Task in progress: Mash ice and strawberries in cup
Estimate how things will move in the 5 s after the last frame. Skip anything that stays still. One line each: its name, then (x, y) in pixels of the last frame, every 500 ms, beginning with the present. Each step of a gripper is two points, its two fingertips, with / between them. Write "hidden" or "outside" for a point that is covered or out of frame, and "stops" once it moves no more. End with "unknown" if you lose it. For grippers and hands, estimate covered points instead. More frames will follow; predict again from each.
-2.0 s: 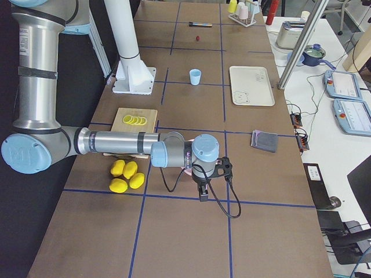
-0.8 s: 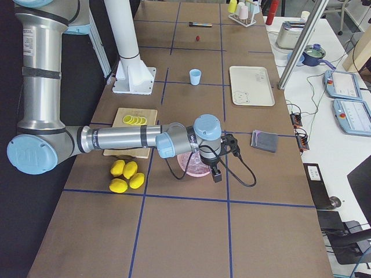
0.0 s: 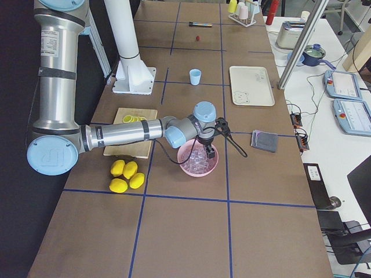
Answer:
clear ice cube: (206, 160) (206, 160) (206, 160) (206, 160) (206, 160) (208, 156) (212, 147) (223, 118) (211, 84) (203, 71) (199, 71)
robot's right gripper: (202, 142)/(209, 156) (199, 147)/(205, 159) (198, 148)/(204, 160) (198, 151)/(203, 161) (198, 151)/(202, 160) (200, 153)/(202, 157) (207, 145)/(209, 149) (219, 112)/(221, 116) (212, 78)/(212, 81) (200, 62)/(199, 65) (196, 65)/(196, 68)

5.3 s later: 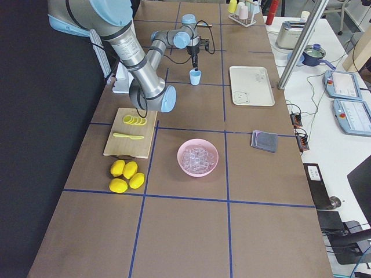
robot's right gripper: (197, 68)/(196, 71) (196, 67)/(196, 73) (201, 66)/(201, 74) (209, 82)/(210, 93) (206, 110)/(209, 123) (193, 136)/(194, 152) (192, 145)/(193, 160) (191, 146)/(192, 158) (189, 150)/(190, 161) stops

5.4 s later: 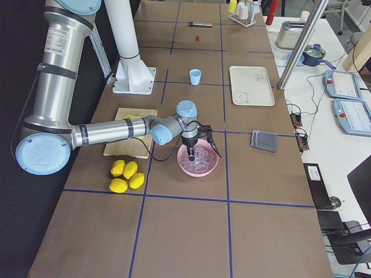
clear ice cube: (192, 160) (193, 156) (197, 143) (206, 112) (207, 77) (204, 65) (201, 64) (197, 71) hidden hidden hidden
robot's right gripper: (191, 152)/(192, 160) (192, 154)/(192, 159) (195, 144)/(195, 148) (208, 107)/(209, 111) (208, 73)/(209, 76) (202, 58)/(202, 60) (200, 63)/(200, 65) (196, 69)/(196, 72) (195, 69)/(195, 74) (204, 74)/(204, 82) (214, 102)/(218, 114)

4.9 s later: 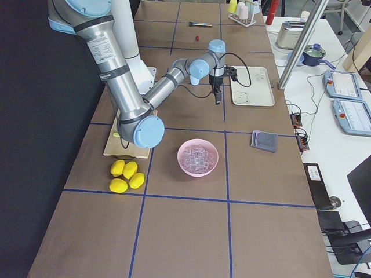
clear ice cube: (202, 165) (202, 165) (202, 165) (202, 165) (202, 165) (203, 164) (204, 159) (206, 154) (208, 143) (211, 109) (208, 85)
robot's right gripper: (214, 93)/(217, 103) (209, 130)/(214, 144) (201, 147)/(207, 163) (199, 150)/(204, 164) (197, 153)/(201, 165) (195, 155)/(200, 166) (195, 158)/(198, 166) (196, 158)/(198, 162) (207, 143)/(208, 148) (215, 103)/(215, 107) (204, 71)/(204, 74)

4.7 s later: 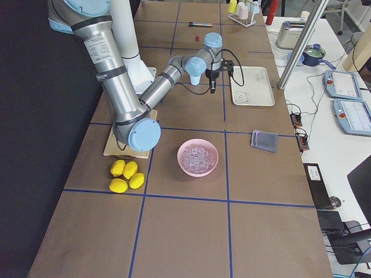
clear ice cube: (213, 92) (204, 79) (195, 67) hidden hidden hidden hidden hidden hidden hidden hidden
robot's left gripper: outside outside outside outside outside outside outside outside outside outside (211, 8)/(208, 12)
robot's right gripper: (210, 85)/(211, 89) (199, 66)/(199, 69) (194, 68)/(193, 70) (194, 67)/(193, 73) (201, 64)/(199, 73) (224, 75)/(226, 85) (242, 102)/(248, 115) (223, 153)/(231, 171) (190, 184)/(193, 205) (189, 187)/(191, 208) (189, 187)/(191, 208)

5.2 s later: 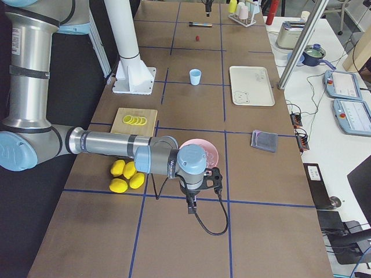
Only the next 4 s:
robot's left gripper: (209, 13)/(208, 18) (204, 28)/(203, 33) (201, 35)/(200, 41) (201, 36)/(199, 41) (199, 36)/(198, 41) (198, 37)/(197, 42) (197, 38)/(197, 40) (198, 34)/(197, 36) (198, 41)/(198, 44)

